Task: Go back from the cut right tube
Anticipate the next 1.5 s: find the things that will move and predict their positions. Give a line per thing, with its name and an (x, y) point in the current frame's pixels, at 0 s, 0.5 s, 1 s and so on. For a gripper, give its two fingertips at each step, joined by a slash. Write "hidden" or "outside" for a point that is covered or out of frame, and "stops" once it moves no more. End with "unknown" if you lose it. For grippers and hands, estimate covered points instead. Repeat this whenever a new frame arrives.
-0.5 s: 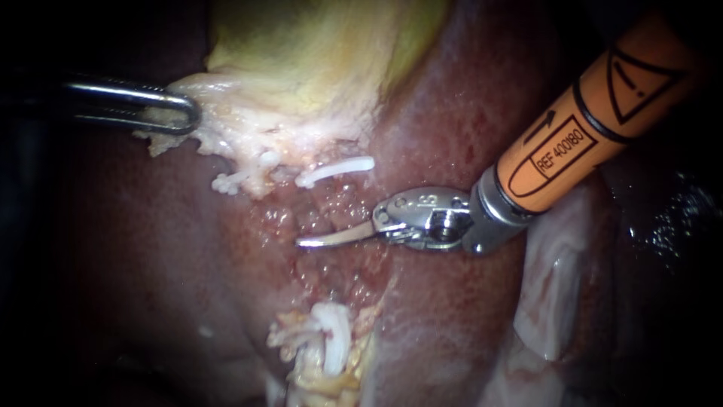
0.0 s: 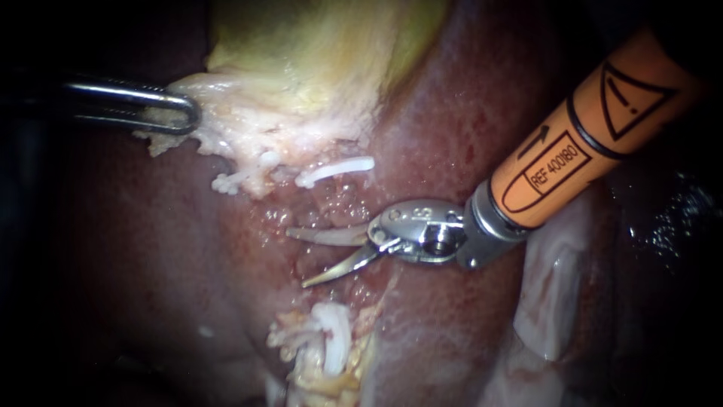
yellow-green gallbladder with clipped tissue: (310, 77) (310, 77) (320, 80) (330, 84)
left gripper: (200, 114)/(197, 122) (200, 114)/(197, 122) (227, 137)/(223, 145) (254, 159)/(250, 167)
right gripper: (287, 232)/(302, 285) (365, 231)/(369, 292) (404, 220)/(410, 284) (444, 210)/(450, 276)

